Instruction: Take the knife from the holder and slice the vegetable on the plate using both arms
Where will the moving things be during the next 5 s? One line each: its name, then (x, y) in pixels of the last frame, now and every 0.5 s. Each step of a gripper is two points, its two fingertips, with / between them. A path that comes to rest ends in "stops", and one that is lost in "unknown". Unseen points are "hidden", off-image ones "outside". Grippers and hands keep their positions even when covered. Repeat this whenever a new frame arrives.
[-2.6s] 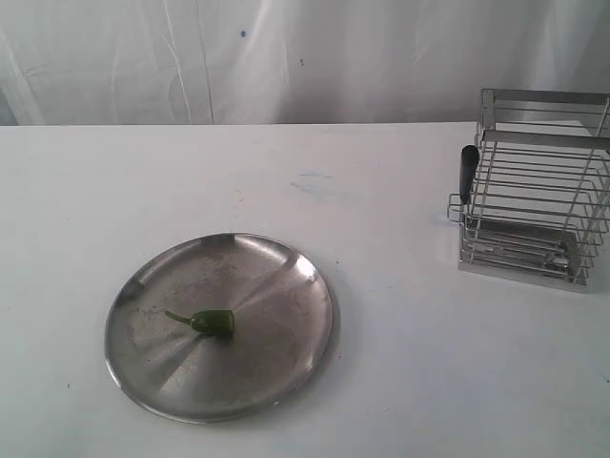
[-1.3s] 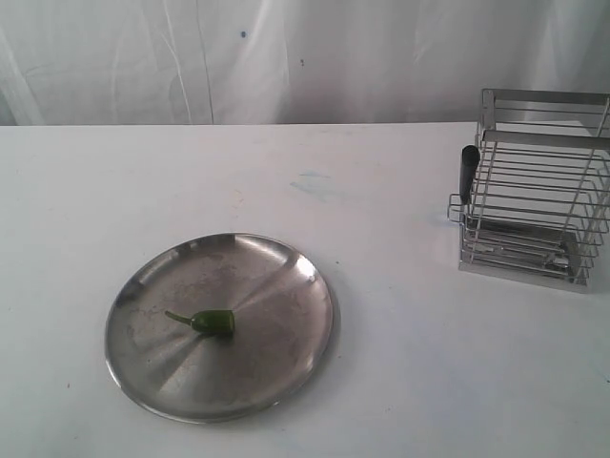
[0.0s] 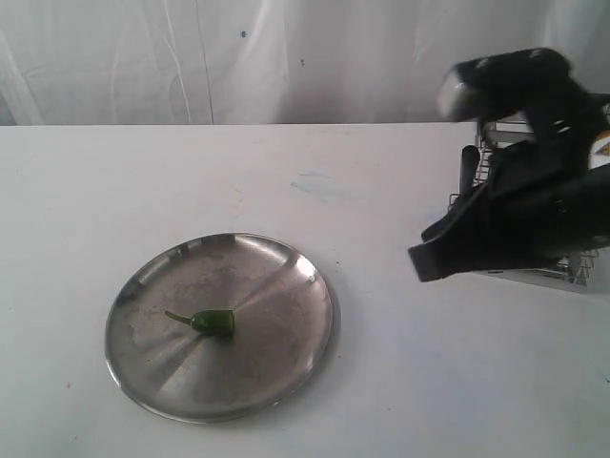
black-handled knife: (468, 191) (468, 191) hidden hidden hidden (483, 174) (434, 172) (385, 170) (335, 168) (314, 208) (338, 216)
robot's right gripper: (435, 247)/(435, 247) (459, 192)/(464, 190) (435, 176)/(510, 164) (454, 164)/(508, 159) (471, 160)/(492, 158) (491, 128)/(515, 127) (509, 100)/(536, 99) (524, 30)/(550, 33) (405, 126)/(423, 135) (384, 162)/(396, 174) (407, 191)/(416, 204)

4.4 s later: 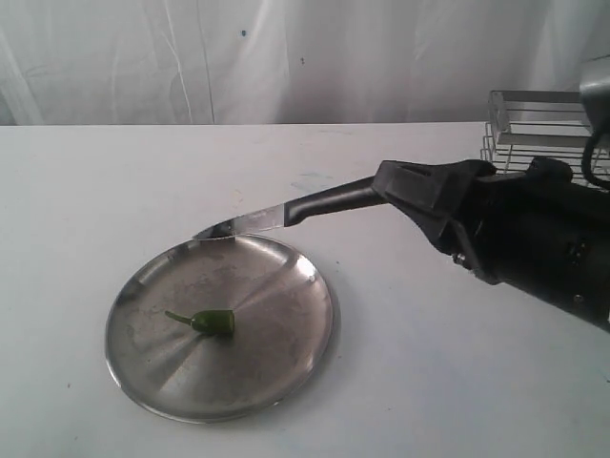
black-handled knife: (307, 207) (343, 210) (319, 241) (314, 272) (307, 289) (286, 311) (277, 323) (277, 327) (278, 331) (279, 333) (281, 336)
robot's right gripper: (381, 171)/(395, 180) (413, 199)/(423, 212) (374, 237)/(382, 249) (362, 278)/(371, 289) (343, 311)/(354, 321) (315, 332)/(324, 345) (308, 372)/(319, 384) (308, 373)/(324, 390) (305, 379)/(330, 402) (300, 381)/(332, 408) (300, 376)/(338, 403)

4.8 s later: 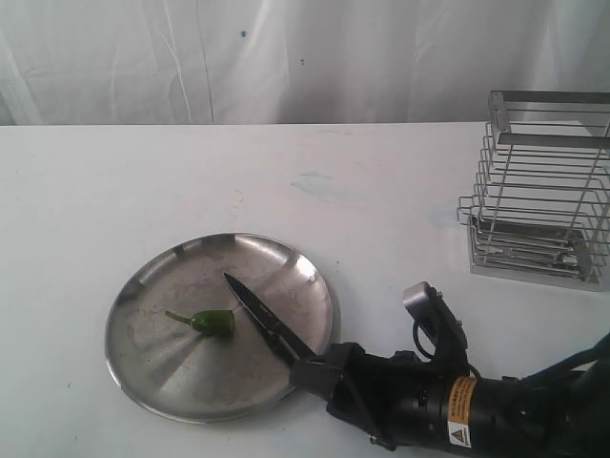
robot's right gripper: (296, 379)/(332, 407) (326, 382)/(371, 403) (321, 287)/(372, 297) (335, 265)/(343, 257) (361, 234)/(361, 233) (413, 292)/(413, 292) (364, 332)/(365, 332) (335, 349)/(375, 343) (315, 356)/(358, 363) (305, 369)/(345, 373) (269, 399)/(311, 402)

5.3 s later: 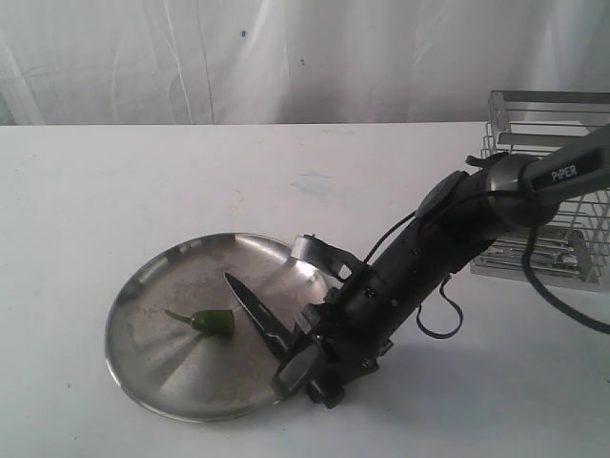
black-handled knife: (281, 340) (271, 334) (312, 325) (354, 316) (333, 317) (255, 341) (233, 354) (232, 355) (236, 355) (232, 355) (226, 357)
robot's left gripper: outside outside outside outside outside outside (156, 218)/(159, 218) (211, 219)/(214, 219) (226, 222)/(229, 222) (230, 235)/(232, 235) (233, 232)/(235, 232)
robot's right gripper: (274, 403)/(306, 404) (288, 404)/(299, 405) (293, 375)/(306, 376) (380, 331)/(394, 326) outside/(409, 446) (237, 418)/(257, 411) (236, 431)/(258, 427) (224, 435)/(245, 432) (235, 441)/(256, 437) (222, 440)/(244, 436) (214, 440)/(235, 438)

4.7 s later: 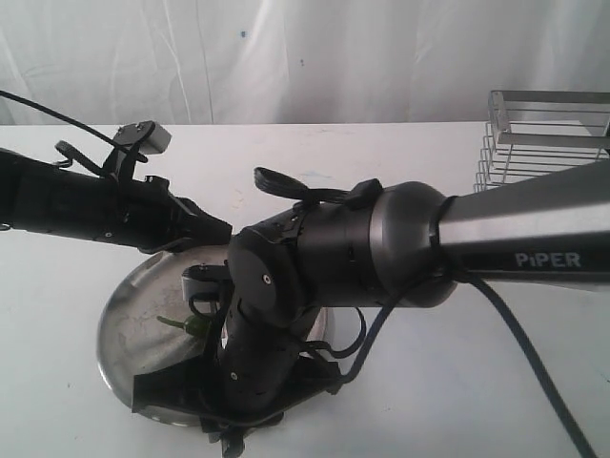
black-handled knife: (224, 355) (227, 359) (227, 359) (227, 359) (227, 360) (230, 368) hidden hidden hidden hidden hidden
green pepper piece: (201, 324) (201, 324) (201, 324) (201, 324) (201, 326) (201, 332) (199, 342) (195, 348) (195, 359) hidden hidden
robot's left gripper: (230, 233)/(232, 233) (233, 233)/(235, 233) (235, 251)/(237, 251) (242, 308)/(244, 307) (240, 274)/(242, 273) (222, 323)/(224, 322) (227, 344)/(229, 343) (210, 299)/(213, 299) (199, 227)/(202, 227) (178, 208)/(181, 208) (176, 273)/(179, 274)
robot's right gripper: (211, 438)/(233, 436) (216, 444)/(238, 442) (216, 444)/(238, 442) (216, 445)/(238, 442) (216, 445)/(238, 443) (219, 446)/(240, 444) outside outside outside (233, 447)/(255, 438) outside

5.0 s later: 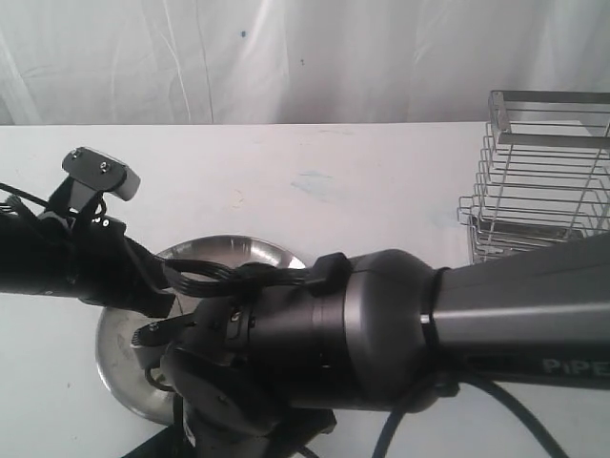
round steel plate: (210, 331) (210, 331) (210, 331) (210, 331) (210, 331) (210, 331) (212, 331) (218, 341) stops
robot's left gripper: (176, 273)/(179, 274) (187, 299)/(190, 300) (212, 311)/(215, 312) (220, 321)/(222, 322) (231, 342)/(233, 343) (194, 325)/(196, 325) (203, 341)/(205, 341) (216, 331)/(219, 331) (209, 268)/(212, 269) (201, 261)/(204, 261) (201, 314)/(204, 314)

